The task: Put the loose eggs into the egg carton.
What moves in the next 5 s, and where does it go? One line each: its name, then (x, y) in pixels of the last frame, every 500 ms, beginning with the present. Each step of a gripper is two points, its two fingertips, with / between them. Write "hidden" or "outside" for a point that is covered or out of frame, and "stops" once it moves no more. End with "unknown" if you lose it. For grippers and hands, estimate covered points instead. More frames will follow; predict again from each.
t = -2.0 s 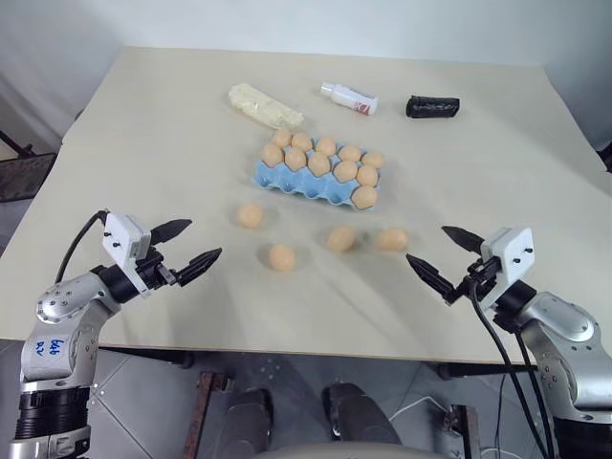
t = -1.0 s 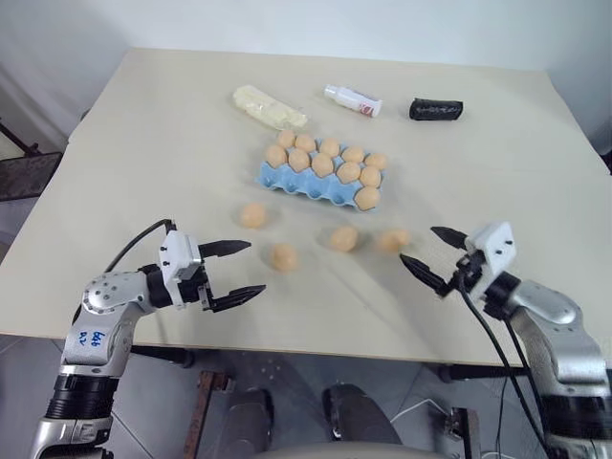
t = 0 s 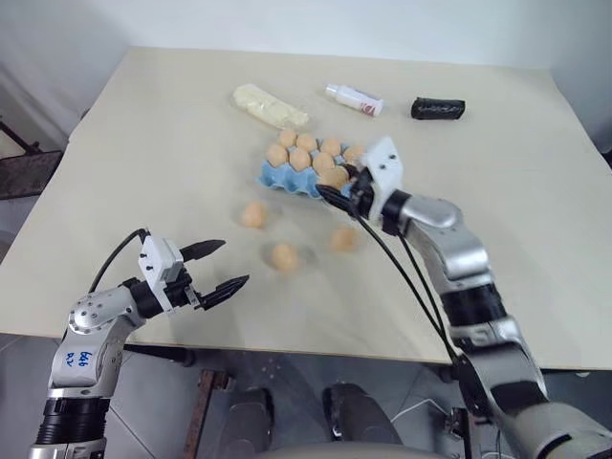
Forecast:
brown egg: (333, 178) (318, 182) (315, 180) (312, 180) (317, 164) (336, 187) (349, 190) (342, 190) (350, 189) (341, 188) hidden
brown egg: (344, 239) (341, 239) (337, 233) (338, 234) (341, 233) (339, 234) (353, 237) (346, 237) (353, 237) (317, 178) (316, 181)
left gripper: (226, 242)/(250, 275) (220, 236)/(247, 270) (224, 234)/(250, 268) (224, 237)/(250, 271) (224, 239)/(251, 272) (226, 234)/(251, 267) (217, 232)/(242, 266) (222, 223)/(245, 255) (219, 227)/(244, 260) (219, 229)/(245, 261) (224, 226)/(250, 258)
right gripper: (339, 164)/(316, 185) (349, 168)/(321, 197) (327, 156)/(300, 184) (321, 170)/(302, 187) (326, 156)/(309, 167) (342, 168)/(321, 194) (424, 231)/(396, 264) (405, 232)/(380, 267) (352, 218)/(333, 246) (316, 162)/(298, 188) (318, 157)/(293, 187)

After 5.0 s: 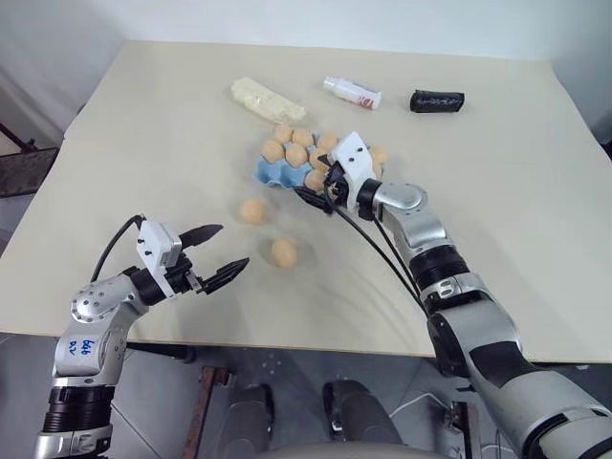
brown egg: (316, 181) (326, 181) (321, 183) (331, 183) (332, 182) (337, 181) (331, 180) stops
brown egg: (284, 252) (291, 252) (287, 252) (297, 252) (300, 233) (308, 168) (306, 172) stops
brown egg: (252, 211) (261, 210) (258, 211) (268, 210) (268, 210) (273, 209) (267, 208) (263, 207) (269, 205) (268, 205) (263, 202)
left gripper: (224, 226)/(250, 258) (220, 229)/(245, 262) (223, 229)/(245, 263) (286, 234)/(304, 269) (303, 220)/(319, 241) (299, 160)/(323, 179) (274, 179)/(295, 207) (232, 204)/(254, 238) (223, 211)/(248, 240) (254, 200)/(274, 217) (263, 188)/(283, 200)
right gripper: (318, 157)/(293, 187) (388, 218)/(367, 256) (396, 233)/(373, 271) (409, 242)/(387, 282) (417, 247)/(392, 286) (422, 244)/(392, 281) (417, 240)/(387, 278) (407, 237)/(379, 276) (392, 228)/(366, 268) (394, 225)/(366, 264) (396, 224)/(367, 262)

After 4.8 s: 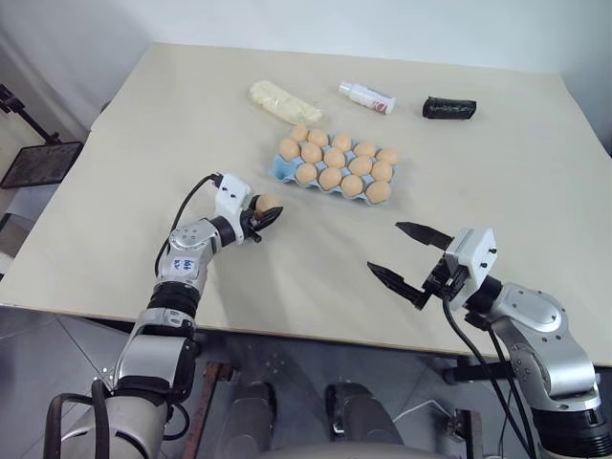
brown egg: (267, 206) (258, 197) (248, 188) (234, 189) (241, 186) (249, 184) (266, 164) (284, 152) (287, 164) (283, 167) (275, 168)
left gripper: (265, 196)/(283, 207) (260, 176)/(283, 190) (255, 156)/(282, 174) (239, 151)/(267, 171) (244, 161)/(268, 176) (249, 170)/(269, 182) (262, 155)/(281, 164) (278, 143)/(298, 152) (277, 156)/(300, 160) (238, 158)/(263, 172) (183, 175)/(207, 201)
right gripper: (395, 224)/(367, 262) (397, 224)/(368, 261) (399, 224)/(369, 261) (400, 225)/(369, 261) (399, 226)/(367, 263) (397, 227)/(366, 265) (398, 226)/(366, 262) (402, 223)/(368, 258) (407, 223)/(371, 257) (402, 224)/(366, 259) (397, 230)/(363, 266)

